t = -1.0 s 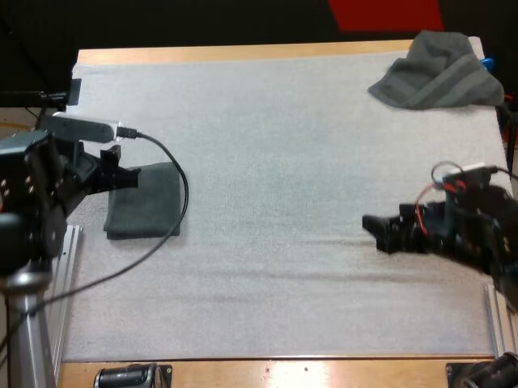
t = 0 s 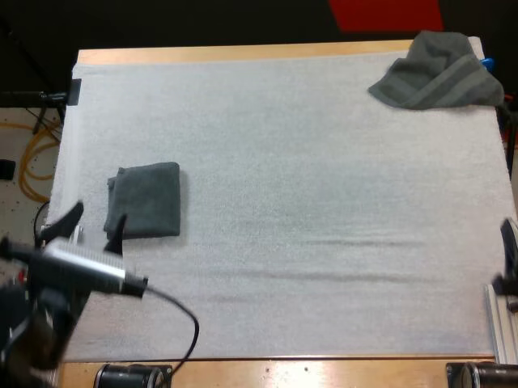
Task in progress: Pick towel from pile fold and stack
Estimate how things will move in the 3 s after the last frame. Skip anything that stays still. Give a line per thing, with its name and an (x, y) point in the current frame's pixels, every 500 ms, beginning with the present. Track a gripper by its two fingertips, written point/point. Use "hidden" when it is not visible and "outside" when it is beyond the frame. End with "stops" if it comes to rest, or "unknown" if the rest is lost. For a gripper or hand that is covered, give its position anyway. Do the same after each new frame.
robot's left gripper: (81, 209)/(121, 218) (78, 325)/(117, 333) (85, 330)/(122, 335) (115, 282)/(147, 286) (116, 277)/(148, 281) (116, 277)/(148, 281) unknown
robot's right gripper: (505, 227)/outside (503, 311)/outside (492, 303)/outside (450, 290)/(495, 270) (456, 285)/(503, 268) (456, 285)/(503, 268) unknown

